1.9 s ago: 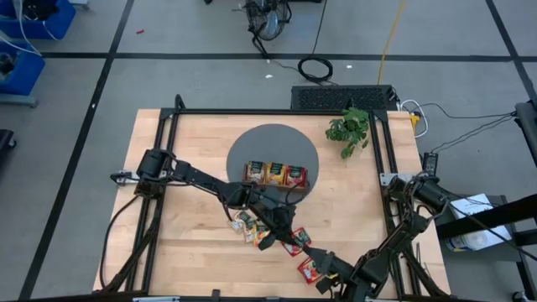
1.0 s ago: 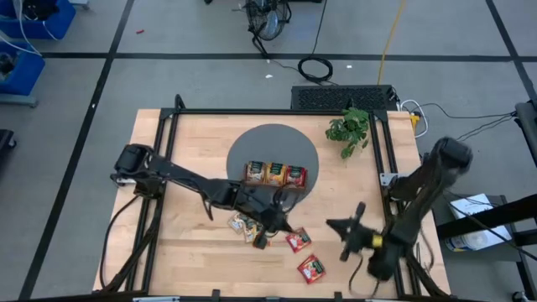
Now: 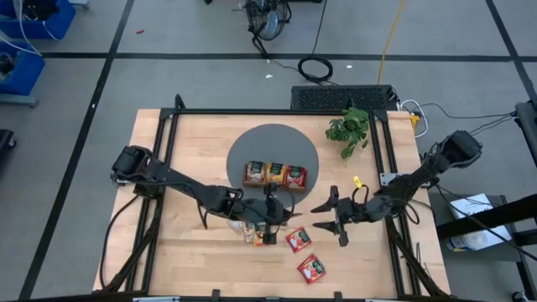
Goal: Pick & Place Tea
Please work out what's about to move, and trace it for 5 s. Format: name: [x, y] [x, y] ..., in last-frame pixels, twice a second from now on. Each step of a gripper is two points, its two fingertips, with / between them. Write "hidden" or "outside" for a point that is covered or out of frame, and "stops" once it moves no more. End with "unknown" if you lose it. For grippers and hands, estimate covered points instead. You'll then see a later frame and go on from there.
red tea packet: [295, 215] [294, 217] [296, 213] [294, 213] [290, 215] [291, 214] [293, 212] [296, 186] [295, 176] stops
robot's left gripper: [294, 215]/[294, 215] [293, 215]/[293, 216] [294, 211]/[294, 211] [294, 211]/[294, 211] [291, 215]/[290, 221] [267, 220]/[265, 234] [231, 233]/[231, 237] [243, 226]/[243, 226] [241, 225]/[240, 227] [243, 218]/[242, 220] [243, 217]/[243, 219]
robot's right gripper: [312, 223]/[310, 211] [302, 218]/[301, 207] [296, 216]/[295, 206] [295, 213]/[295, 212] [295, 212]/[295, 212] [295, 213]/[295, 213] [296, 211]/[296, 211] [299, 184]/[299, 184] [299, 170]/[299, 170] [298, 171]/[298, 171] [295, 173]/[295, 173]

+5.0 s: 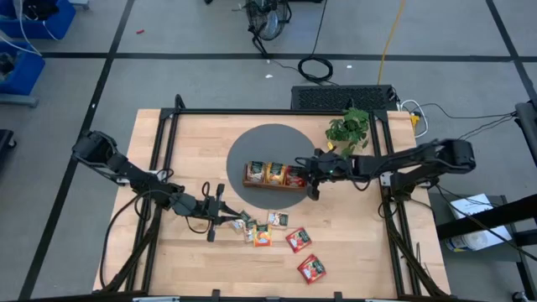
yellow-orange tea packet: [262, 235] [262, 235] [262, 235] [262, 235] [262, 235] [262, 235] [262, 235] [264, 235] [267, 235] [270, 234] [273, 234]
robot's left gripper: [243, 217]/[243, 219] [243, 217]/[242, 219] [243, 217]/[242, 220] [242, 219]/[242, 221] [246, 239]/[246, 241] [255, 265]/[255, 266] [262, 254]/[262, 254] [262, 244]/[262, 244] [265, 250]/[265, 250] [264, 236]/[264, 236] [263, 236]/[263, 236]
robot's right gripper: [295, 173]/[295, 173] [295, 176]/[295, 176] [293, 178]/[294, 176] [291, 178]/[292, 172] [285, 219]/[284, 214] [275, 232]/[275, 231] [269, 229]/[268, 225] [270, 228]/[268, 221] [270, 226]/[269, 219] [271, 226]/[270, 220] [275, 225]/[274, 219]

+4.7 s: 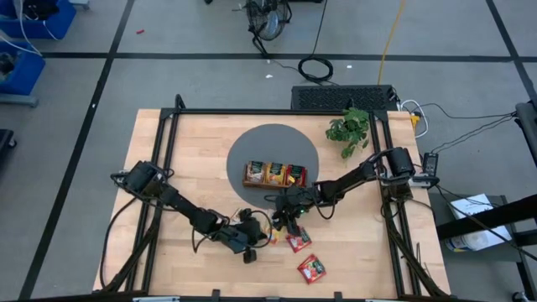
robot's left gripper: [264, 236]/[264, 237] [263, 236]/[263, 236] [264, 235]/[265, 235] [266, 236]/[266, 236] [267, 236]/[267, 236] [268, 236]/[268, 236] [270, 238]/[270, 240] [269, 246]/[269, 247] [271, 239]/[271, 241] [269, 237]/[269, 239] [270, 234]/[270, 236]
robot's right gripper: [272, 225]/[271, 220] [279, 228]/[279, 222] [282, 226]/[282, 220] [287, 227]/[288, 221] [288, 232]/[288, 226] [291, 231]/[291, 227] [287, 228]/[287, 228] [282, 224]/[282, 224] [286, 232]/[286, 230] [291, 233]/[292, 228] [287, 229]/[288, 225]

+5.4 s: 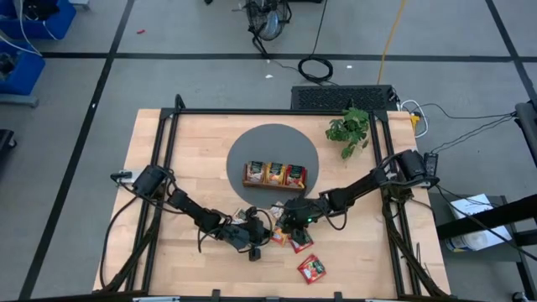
yellow-orange tea packet: [280, 235] [280, 235] [278, 210] [273, 179] [273, 174] [274, 174] [275, 173] stops
green and white tea packet: [240, 220] [240, 220] [240, 220] [240, 220] [240, 220] [240, 220] [240, 220] [240, 220] [243, 218] [246, 215] [249, 213]
robot's left gripper: [270, 234]/[270, 235] [272, 239]/[272, 240] [269, 250]/[269, 252] [253, 248]/[253, 250] [252, 245]/[252, 247] [252, 245]/[252, 247] [237, 232]/[238, 233] [231, 222]/[232, 223] [235, 222]/[236, 224] [243, 223]/[244, 224] [244, 224]/[245, 225]
robot's right gripper: [282, 233]/[283, 229] [284, 233]/[284, 233] [279, 210]/[279, 210] [278, 172]/[278, 172] [275, 176]/[275, 176] [273, 174]/[273, 167] [268, 209]/[265, 199] [252, 223]/[251, 216] [253, 223]/[253, 215] stops

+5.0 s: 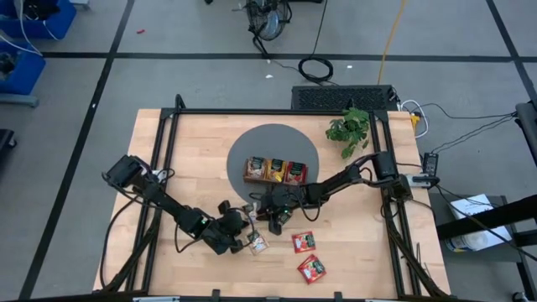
green and white tea packet: [249, 213] [257, 223] [266, 224] [270, 220] [270, 217] [268, 213] [266, 212] [260, 204] [256, 189] [256, 168] [256, 168]
robot's left gripper: [244, 224]/[245, 225] [245, 238]/[245, 239] [247, 236]/[247, 238] [255, 214]/[256, 223] [258, 210]/[259, 222] [261, 208]/[262, 220] [265, 205]/[266, 216] [265, 211]/[265, 212] [251, 184]/[251, 184] [251, 174]/[251, 174] [252, 171]/[252, 171]
robot's right gripper: [254, 218]/[254, 214] [254, 222]/[254, 222] [270, 231]/[270, 231] [275, 218]/[275, 218] [275, 219]/[275, 219] [273, 214]/[273, 214] [272, 212]/[272, 212] [272, 211]/[272, 211] [276, 217]/[275, 208] [278, 227]/[277, 218] [280, 217]/[280, 211]

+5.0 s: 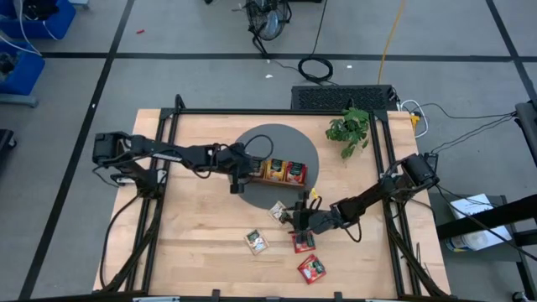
robot's left gripper: [252, 171]/[252, 171] [253, 167]/[253, 172] [244, 145]/[244, 147] [249, 156]/[249, 156] [252, 156]/[252, 156] [254, 178]/[255, 178] [256, 189]/[256, 189] [256, 170]/[256, 170] [268, 200]/[268, 200] [289, 252]/[289, 253] [296, 246]/[296, 246]
robot's right gripper: [280, 217]/[280, 211] [284, 206]/[285, 203] [287, 204]/[287, 203] [292, 188]/[292, 188] [292, 186]/[292, 186] [290, 196]/[290, 196] [290, 199]/[290, 199] [291, 200]/[291, 200] [293, 214]/[293, 214] [310, 235]/[310, 235] [317, 239]/[317, 237]

